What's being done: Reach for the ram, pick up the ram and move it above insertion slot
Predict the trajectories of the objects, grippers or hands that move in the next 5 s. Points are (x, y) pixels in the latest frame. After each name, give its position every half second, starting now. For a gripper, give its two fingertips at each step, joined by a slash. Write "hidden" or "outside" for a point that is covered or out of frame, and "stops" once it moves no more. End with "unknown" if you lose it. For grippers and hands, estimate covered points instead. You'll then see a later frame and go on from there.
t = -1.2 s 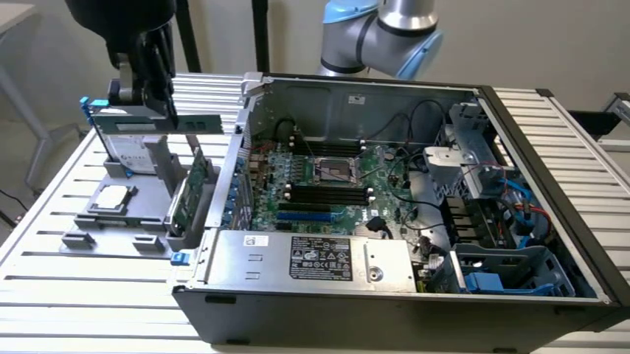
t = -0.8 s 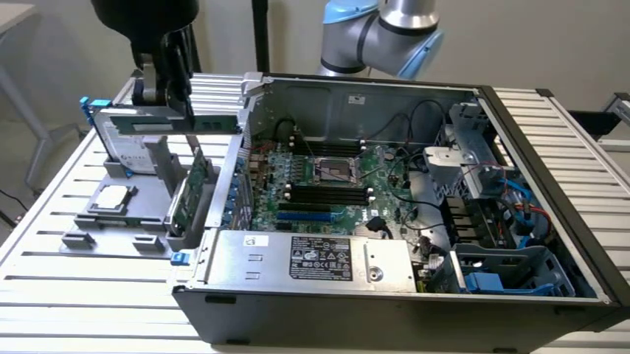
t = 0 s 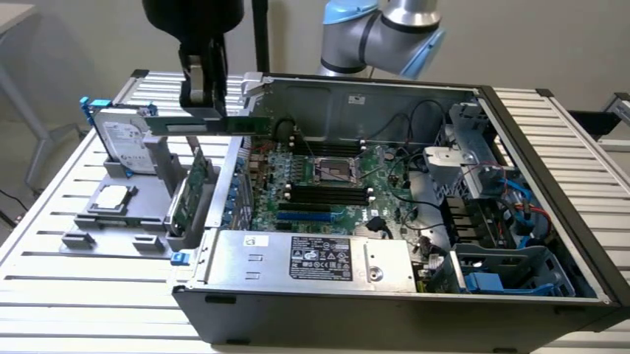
green RAM stick: (208, 126) (229, 126) (250, 126) (272, 126) (285, 127) (298, 127) (311, 128) (324, 129) (329, 128) (335, 128) (340, 127)
gripper: (224, 126)/(224, 128) (245, 126)/(245, 129) (265, 126)/(265, 129) (286, 126)/(286, 128) (305, 124)/(305, 126) (316, 122)/(317, 124) (327, 125)/(328, 127) (334, 130)/(335, 132) (338, 134)/(339, 136) (342, 133)/(342, 135) (348, 131)/(348, 133)

